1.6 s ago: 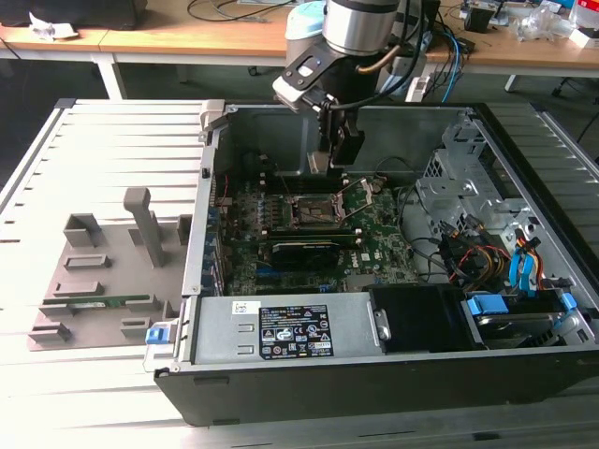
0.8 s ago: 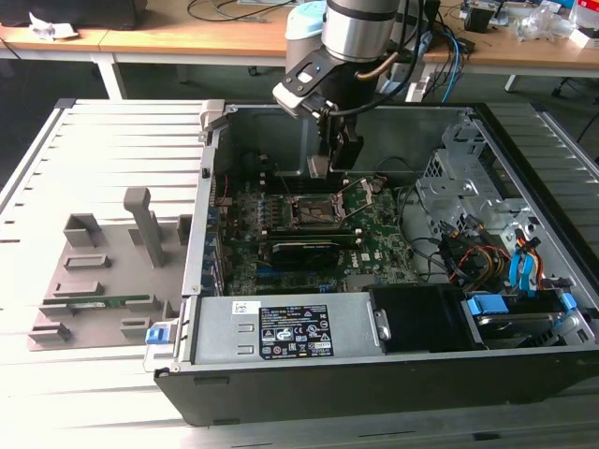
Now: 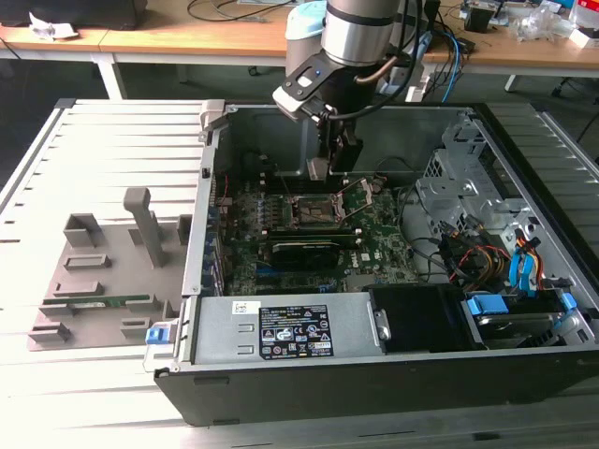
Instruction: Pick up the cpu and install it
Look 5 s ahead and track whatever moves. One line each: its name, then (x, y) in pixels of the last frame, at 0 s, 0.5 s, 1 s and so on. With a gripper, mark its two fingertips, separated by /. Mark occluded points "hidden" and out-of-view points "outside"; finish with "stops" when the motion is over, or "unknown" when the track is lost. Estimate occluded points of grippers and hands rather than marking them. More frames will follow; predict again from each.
square silver CPU chip: (325, 169) (325, 172) (325, 174) (325, 176) (324, 177) (324, 180) (324, 181) (324, 183) (324, 185) stops
gripper: (330, 189)/(324, 169) (330, 191)/(323, 171) (329, 193)/(323, 173) (329, 194)/(323, 174) (329, 196)/(323, 176) (329, 198)/(323, 177) (329, 200)/(323, 179) (328, 201)/(322, 181) (328, 204)/(322, 184) stops

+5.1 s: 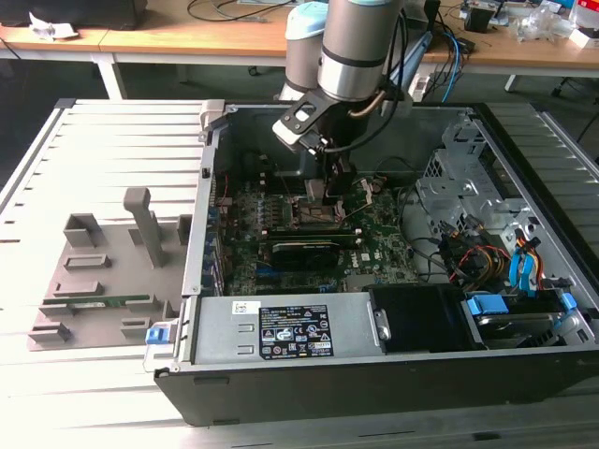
square silver CPU chip: (323, 190) (323, 191) (323, 194) (321, 197) (319, 200) (317, 202) (316, 204) stops
gripper: (327, 208)/(322, 188) (327, 210)/(321, 190) (326, 212)/(321, 192) (325, 216)/(320, 196) (321, 218)/(316, 199) (320, 221)/(315, 201) stops

